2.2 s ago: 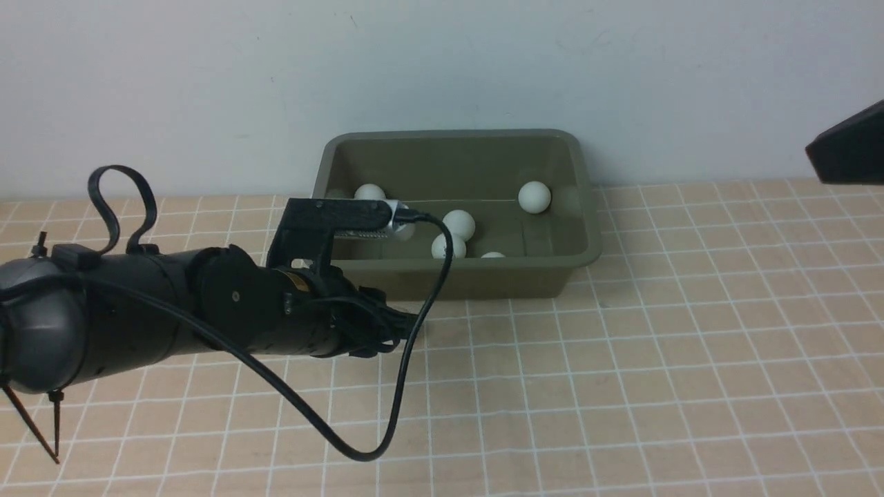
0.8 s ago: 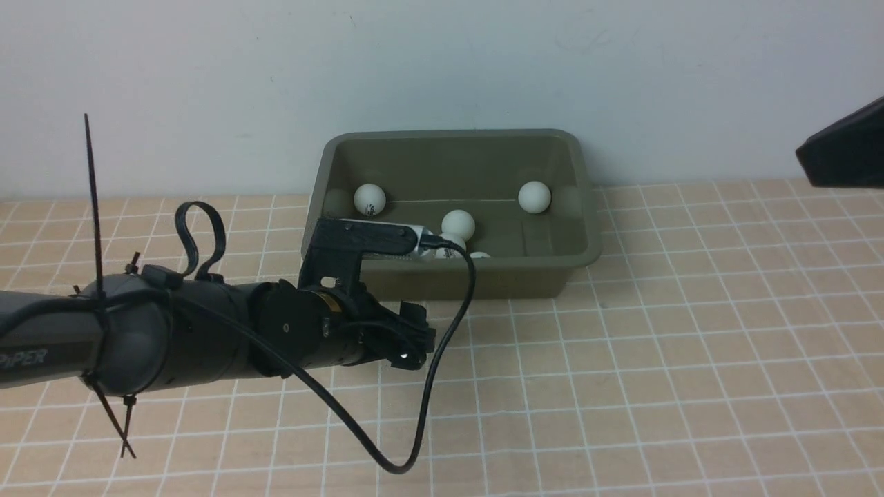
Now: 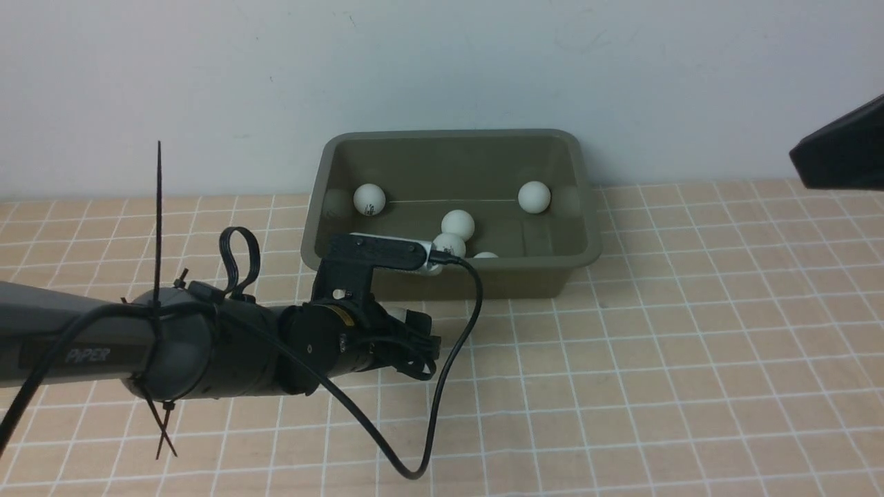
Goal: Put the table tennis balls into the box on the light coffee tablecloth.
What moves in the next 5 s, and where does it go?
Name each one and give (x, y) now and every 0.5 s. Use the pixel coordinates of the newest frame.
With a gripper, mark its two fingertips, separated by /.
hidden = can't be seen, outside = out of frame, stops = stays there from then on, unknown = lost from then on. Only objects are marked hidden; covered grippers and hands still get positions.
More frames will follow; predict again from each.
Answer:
white table tennis ball: hidden hidden hidden hidden hidden (422, 167) (419, 173) hidden hidden hidden (468, 203)
robot's left gripper: (369, 329)/(431, 339) (380, 320)/(440, 330) (391, 333)/(425, 339) (394, 340)/(429, 347) (395, 352)/(433, 361) (408, 153)/(449, 165) (407, 176)/(444, 189) (412, 221)/(450, 235) (404, 195)/(451, 213) (392, 52)/(393, 52) (246, 203)/(246, 203)
robot's right gripper: (811, 162)/(811, 162) (808, 163)/(808, 163) (808, 163)/(808, 163) (808, 163)/(808, 163) (808, 163)/(808, 163) (808, 163)/(808, 163) (799, 165)/(799, 165) (795, 166)/(795, 166) (795, 166)/(795, 166) (803, 164)/(803, 164) (861, 195)/(861, 195)

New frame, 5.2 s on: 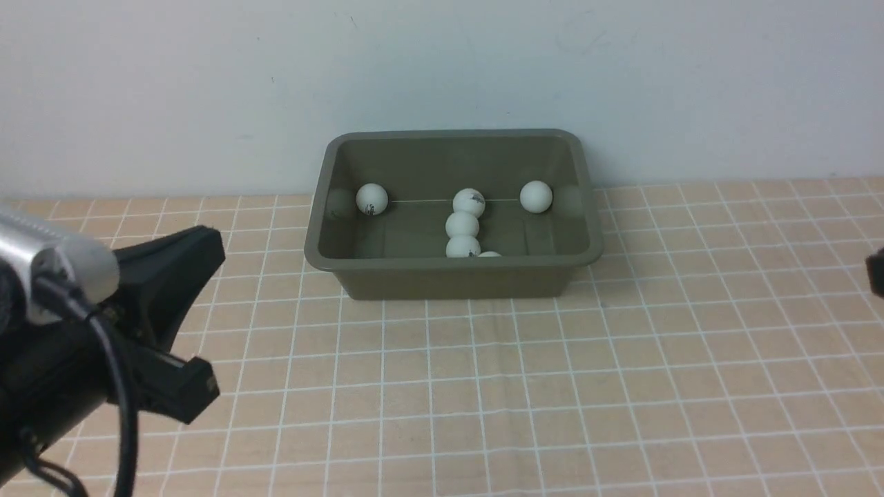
white table tennis ball: (468, 203) (486, 203) (493, 203) (486, 203) (476, 203) (479, 203) (482, 203) stops
robot's left gripper: (219, 240)/(219, 240) (164, 346)/(164, 346) (168, 353)/(168, 353) (164, 355)/(164, 355) (163, 355)/(163, 355) (163, 355)/(163, 355) (163, 355)/(163, 355) (52, 330)/(52, 330) outside outside outside

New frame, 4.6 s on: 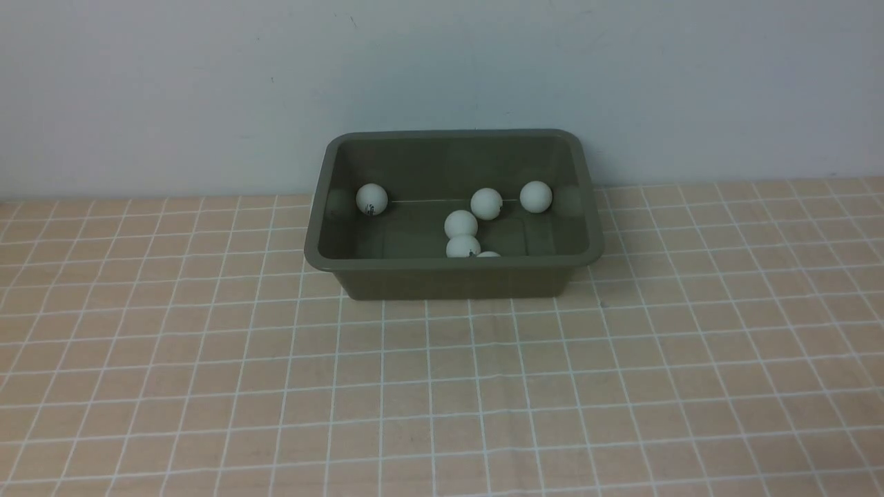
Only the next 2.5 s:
robot's left gripper: outside outside (29, 490)/(29, 490) (20, 495)/(20, 495) stops

